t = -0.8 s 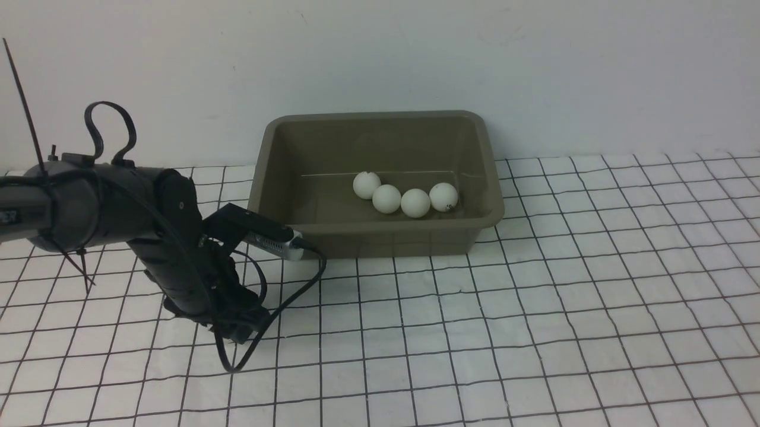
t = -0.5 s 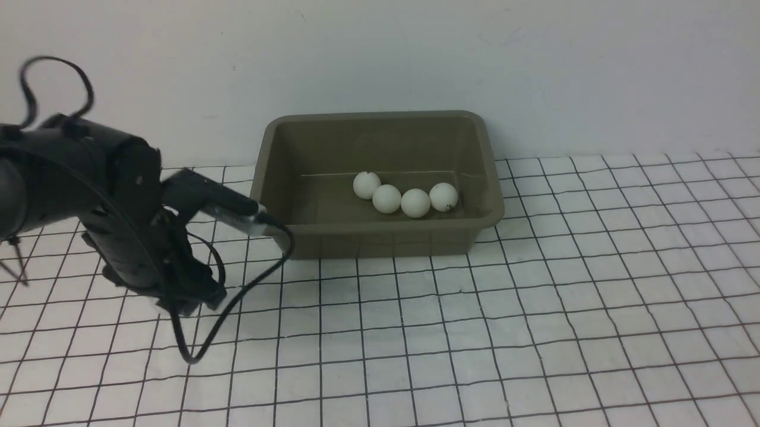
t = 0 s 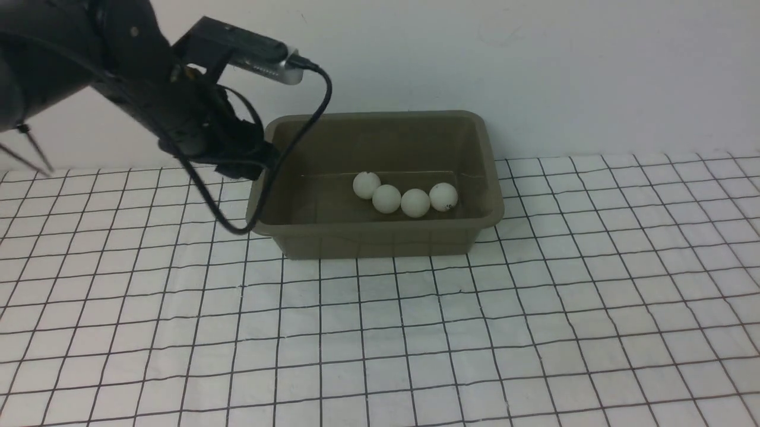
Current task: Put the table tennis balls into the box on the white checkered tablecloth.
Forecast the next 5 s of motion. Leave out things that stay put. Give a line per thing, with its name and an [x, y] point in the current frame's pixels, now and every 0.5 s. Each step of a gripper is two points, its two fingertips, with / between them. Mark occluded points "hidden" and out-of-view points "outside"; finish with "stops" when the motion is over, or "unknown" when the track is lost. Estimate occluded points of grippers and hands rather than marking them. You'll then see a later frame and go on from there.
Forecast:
white table tennis ball: hidden [315, 181] [332, 189] [347, 196] [354, 205] [366, 218] [370, 219] stops
robot's left gripper: [225, 157]/[254, 169] [302, 167]/[327, 182] [292, 159]/[316, 172] [223, 81]/[239, 90] [209, 67]/[226, 75] outside [16, 179]/[42, 181] outside/[12, 332] outside outside/[2, 406] outside/[2, 406]

